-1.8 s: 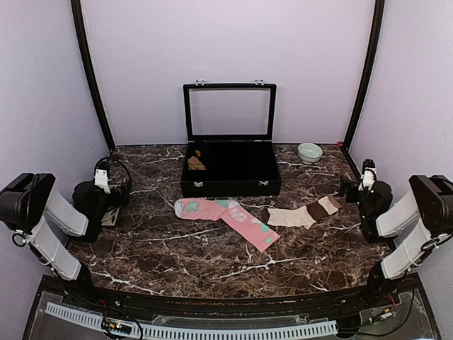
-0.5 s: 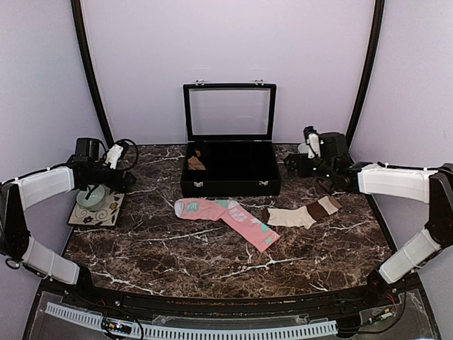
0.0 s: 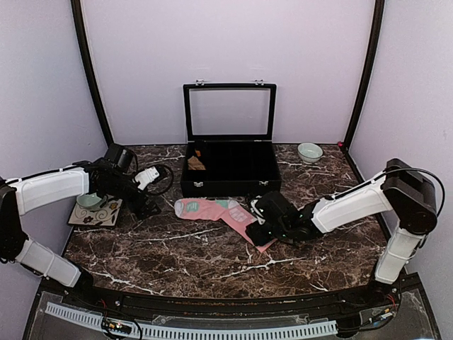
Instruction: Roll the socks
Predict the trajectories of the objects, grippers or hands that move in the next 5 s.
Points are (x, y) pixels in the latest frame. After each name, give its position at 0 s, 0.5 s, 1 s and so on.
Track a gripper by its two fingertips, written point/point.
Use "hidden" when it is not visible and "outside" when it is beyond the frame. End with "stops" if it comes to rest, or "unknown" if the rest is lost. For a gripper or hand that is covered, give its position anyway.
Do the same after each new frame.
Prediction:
pink patterned sock: (229, 219) (213, 219) (194, 220) (193, 221) (191, 222) (187, 220) stops
robot's left gripper: (146, 190)/(160, 211) (161, 197)/(173, 218) (159, 195)/(171, 216) (157, 202)/(169, 222) (152, 209)/(163, 230) (150, 213)/(159, 235) (162, 230)/(165, 253) (186, 254)/(184, 269) (193, 258)/(192, 266) (186, 259)/(185, 267) (184, 258)/(184, 259)
robot's right gripper: (247, 231)/(261, 223) (231, 240)/(243, 235) (205, 252)/(220, 242) (222, 259)/(227, 243) (219, 260)/(220, 253) (211, 258)/(211, 257) (198, 263)/(205, 252) (225, 235)/(234, 224) (251, 207)/(261, 200) (264, 183)/(289, 172) (252, 208)/(268, 191)

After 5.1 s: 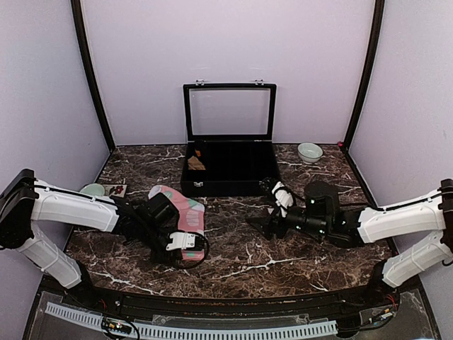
robot's left gripper: (181, 256)/(181, 257) (178, 253)/(178, 254) (178, 252)/(178, 252) (178, 253)/(178, 253) (179, 250)/(179, 250) (174, 249)/(174, 252) (156, 244)/(156, 250) (164, 261)/(161, 268) (176, 252)/(175, 257) (181, 251)/(180, 255) (180, 241)/(179, 250)
robot's right gripper: (247, 220)/(261, 200) (214, 270)/(218, 245) (199, 274)/(199, 253) (196, 265)/(196, 253) (195, 261)/(195, 256) (194, 256)/(194, 256) (193, 261)/(193, 261) (194, 251)/(194, 251) (199, 255)/(199, 255) stops

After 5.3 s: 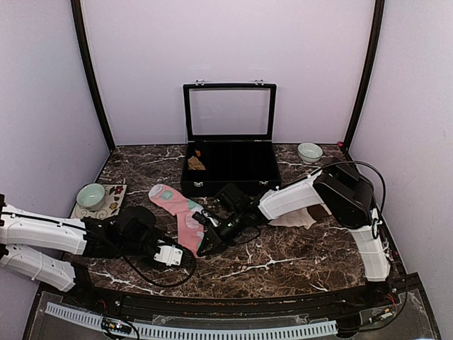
pink patterned sock: (183, 216) (183, 214) (182, 213) (182, 215) (181, 215) (177, 219) (175, 222) (172, 225) (170, 229) (170, 230) (180, 230)
robot's left gripper: (181, 244)/(179, 253) (186, 246)/(184, 253) (184, 240)/(182, 251) (185, 247)/(183, 256) (183, 249)/(183, 250) (173, 258)/(173, 259) (170, 258)/(170, 259) (164, 264)/(164, 265) (159, 270)/(159, 271) stops
robot's right gripper: (199, 255)/(199, 255) (199, 254)/(199, 254) (199, 254)/(199, 254) (199, 254)/(199, 254) (200, 254)/(200, 254) (210, 252)/(213, 251) (214, 214)/(215, 214) (225, 160)/(245, 160) (180, 212)/(195, 204) (173, 219)/(185, 210) (187, 219)/(187, 219)

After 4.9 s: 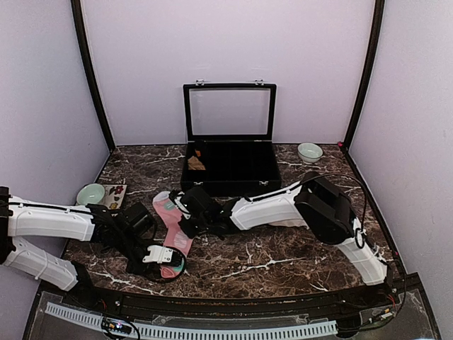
pink patterned sock: (174, 231) (207, 228) (227, 230) (231, 229) (232, 229) (231, 231) stops
robot's left gripper: (160, 270)/(160, 271) (190, 261)/(190, 262) (202, 260)/(202, 261) (209, 259)/(209, 260) (209, 260)/(208, 265) (206, 242)/(205, 249) (226, 234)/(227, 240) (228, 228)/(229, 233) (226, 229)/(228, 233) (226, 228)/(228, 233) (222, 227)/(226, 234)
robot's right gripper: (184, 219)/(184, 219) (228, 214)/(228, 214) (241, 218)/(260, 208) (243, 273)/(256, 252) (223, 279)/(233, 258) (214, 285)/(220, 266) (211, 285)/(215, 274) (223, 283)/(225, 276) (225, 274)/(226, 269) (211, 263)/(211, 261) (213, 267)/(213, 266)

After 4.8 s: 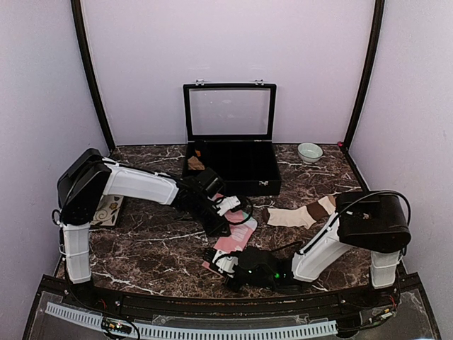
robot's left gripper: (225, 228)/(228, 233) (203, 206)/(209, 219) (200, 262)/(192, 280) (217, 266)/(207, 282) (220, 263)/(211, 278) (220, 265)/(213, 275) (222, 265)/(220, 268) (219, 263)/(219, 265) (219, 265)/(219, 266) (218, 265)/(218, 266) (220, 260)/(220, 260)
robot's right gripper: (211, 266)/(211, 266) (216, 268)/(216, 267) (225, 260)/(225, 259) (230, 250)/(230, 250) (231, 262)/(231, 262) (231, 262)/(231, 262) (237, 265)/(239, 262) (237, 281)/(240, 273) (232, 282)/(235, 271) stops

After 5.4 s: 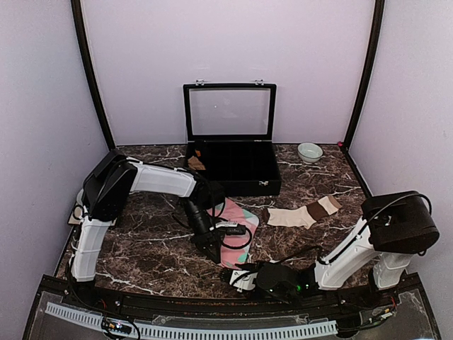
robot's left gripper: (218, 262)/(218, 263) (220, 258)/(220, 259) (219, 259)/(219, 260) (217, 255)/(215, 263) (208, 235)/(205, 251) (225, 269)/(216, 284) (231, 260)/(223, 276) (228, 260)/(222, 272) (225, 262)/(223, 266) stops
robot's right gripper: (233, 275)/(235, 266) (233, 275)/(235, 266) (234, 270)/(236, 265) (235, 274)/(235, 274) (240, 274)/(240, 274) (240, 272)/(240, 272) (240, 272)/(240, 272) (240, 273)/(240, 272) (243, 274)/(247, 269) (246, 286)/(249, 277) (238, 280)/(240, 269)

